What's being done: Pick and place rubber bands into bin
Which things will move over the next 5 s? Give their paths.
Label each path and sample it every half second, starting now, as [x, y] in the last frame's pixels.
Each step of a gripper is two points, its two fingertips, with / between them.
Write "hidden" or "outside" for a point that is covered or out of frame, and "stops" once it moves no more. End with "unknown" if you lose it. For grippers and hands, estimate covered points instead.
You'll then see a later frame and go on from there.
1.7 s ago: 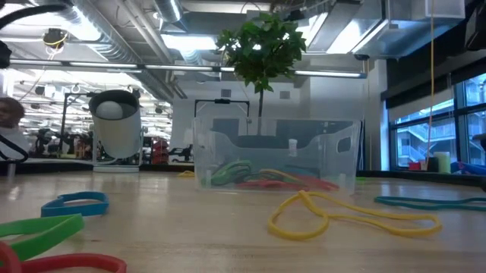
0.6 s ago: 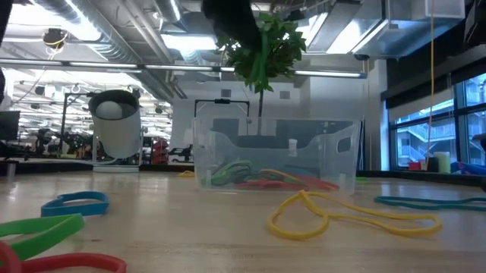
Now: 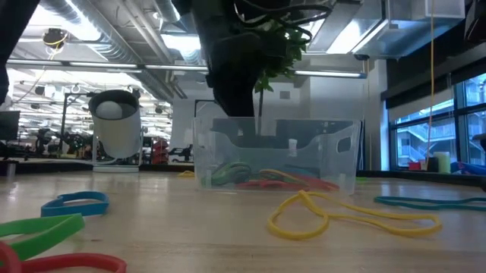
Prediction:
teal rubber band: hidden hidden hidden hidden hidden hidden hidden hidden hidden [339, 70] [347, 44]
yellow rubber band: hidden hidden hidden hidden hidden hidden hidden hidden hidden [339, 130] [333, 120]
robot's left gripper: [252, 136]/[253, 135] [217, 63]/[219, 58] [131, 83]/[131, 83] [97, 104]/[97, 104] [94, 100]/[94, 100] [97, 97]/[97, 97] [96, 96]/[96, 96] [106, 85]/[106, 85] [109, 81]/[109, 81] stops

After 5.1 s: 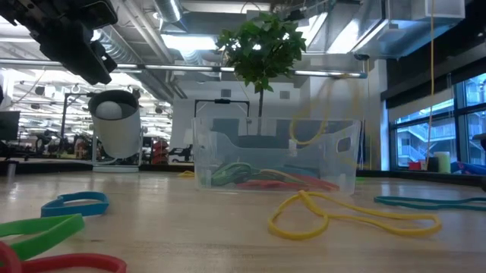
teal rubber band: [349, 38] [470, 72] [465, 193] [454, 193] [460, 210] [462, 213] stops
yellow rubber band: [332, 118] [470, 219] stops
long teal rubber band: [434, 203] [434, 203] [434, 203] [434, 203] [434, 203] [434, 203] [436, 203] [427, 185] [362, 96] [304, 62] [262, 127]
robot's right gripper: outside outside outside [477, 162]/outside [450, 158]/[477, 162] [413, 157]/[433, 156] [413, 213]/[433, 211] [463, 206]/[464, 206] [429, 48]/[429, 48] [302, 24]/[302, 24] [273, 100]/[273, 100]

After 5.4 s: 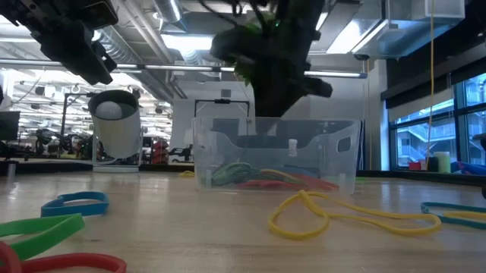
long teal rubber band: [260, 157] [260, 163] [260, 169] [260, 174] stops
yellow rubber band: [189, 174] [189, 174] [189, 174] [189, 174] [189, 174] [188, 174] [177, 174] [199, 138] [267, 66] [260, 157] [267, 171]
robot's left gripper: [110, 82]/[110, 81] [115, 83]/[115, 83] [136, 89]/[136, 88] [188, 111]/[193, 109] [202, 156]/[213, 157] [180, 174]/[189, 176] [174, 179]/[174, 179] [205, 116]/[205, 116] [275, 45]/[275, 45] [271, 134]/[271, 134] [262, 145]/[275, 142]
robot's right gripper: [259, 132]/[261, 132] [253, 112]/[266, 118] [329, 85]/[330, 86] [375, 122]/[376, 123] [380, 119]/[380, 119] [374, 113]/[375, 113] [357, 97]/[358, 98] [358, 100]/[359, 100] [359, 100]/[359, 101] [362, 105]/[362, 105] [366, 108]/[366, 109]

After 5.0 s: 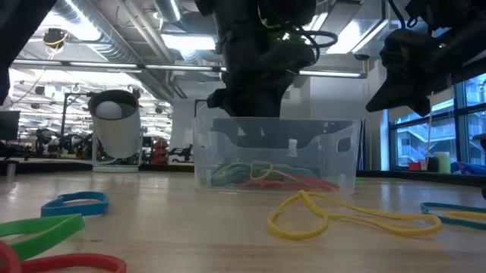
dark rubber band: hidden hidden hidden hidden hidden hidden hidden [303, 52] [243, 113] [249, 142] [254, 171]
robot's left gripper: [262, 145]/[275, 142] [223, 88]/[229, 86] [149, 89]/[149, 89] [127, 91]/[127, 91] [118, 91]/[118, 90] [114, 90]/[114, 90] [114, 90]/[114, 90] [125, 87]/[125, 86] [126, 85]/[126, 84] [128, 85]/[128, 84] [138, 83]/[136, 79]
robot's right gripper: [366, 108]/[366, 109] [370, 104]/[370, 105] [376, 87]/[376, 87] [474, 120]/[476, 121] outside outside outside [296, 48]/[297, 49] [243, 120]/[246, 120] [237, 115]/[250, 119] [314, 70]/[319, 76]

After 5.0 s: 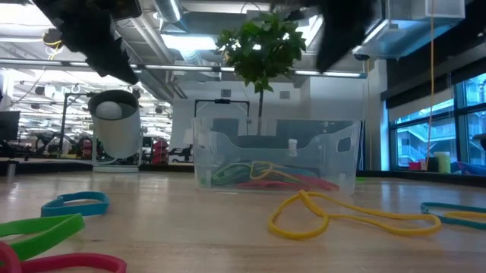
light green rubber band: hidden hidden hidden [219, 174] [221, 166] [243, 117] [243, 133] [238, 160] [240, 168] stops
robot's left gripper: [138, 83]/[136, 79] [198, 70]/[204, 65] [228, 135]/[235, 134] [223, 174]/[230, 175] [222, 178]/[222, 178] [245, 96]/[245, 96] [245, 113]/[245, 113] [231, 148]/[239, 145] [235, 105]/[247, 96] [185, 79]/[185, 79] [137, 108]/[137, 108]
robot's right gripper: [314, 70]/[319, 76] [416, 98]/[417, 102] [434, 126]/[433, 128] [441, 134]/[439, 135] [439, 127]/[438, 129] [435, 122]/[433, 124] [433, 119]/[431, 121] [430, 115]/[428, 117] [429, 113]/[427, 116] [423, 84]/[423, 84] outside

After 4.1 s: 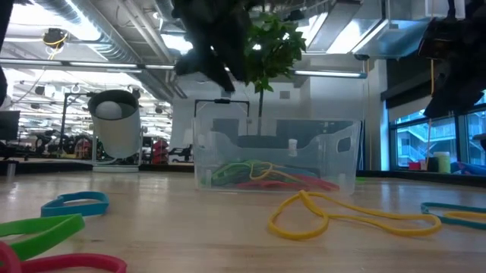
blue rubber band: hidden hidden hidden hidden hidden hidden hidden [293, 114] [302, 160] [301, 168] [301, 168]
robot's left gripper: [235, 92]/[245, 83] [174, 84]/[174, 84] [127, 118]/[127, 118] [120, 116]/[120, 116] [123, 114]/[123, 114] [124, 114]/[124, 114] [124, 114]/[124, 114] [124, 115]/[124, 114] [127, 117]/[121, 111] [141, 83]/[133, 74] [101, 55]/[80, 40]
robot's right gripper: [429, 113]/[427, 115] [440, 91]/[440, 91] outside outside outside outside [377, 36]/[377, 36] [293, 111]/[294, 111] [299, 131]/[303, 132] [295, 106]/[305, 108] [352, 96]/[353, 99]

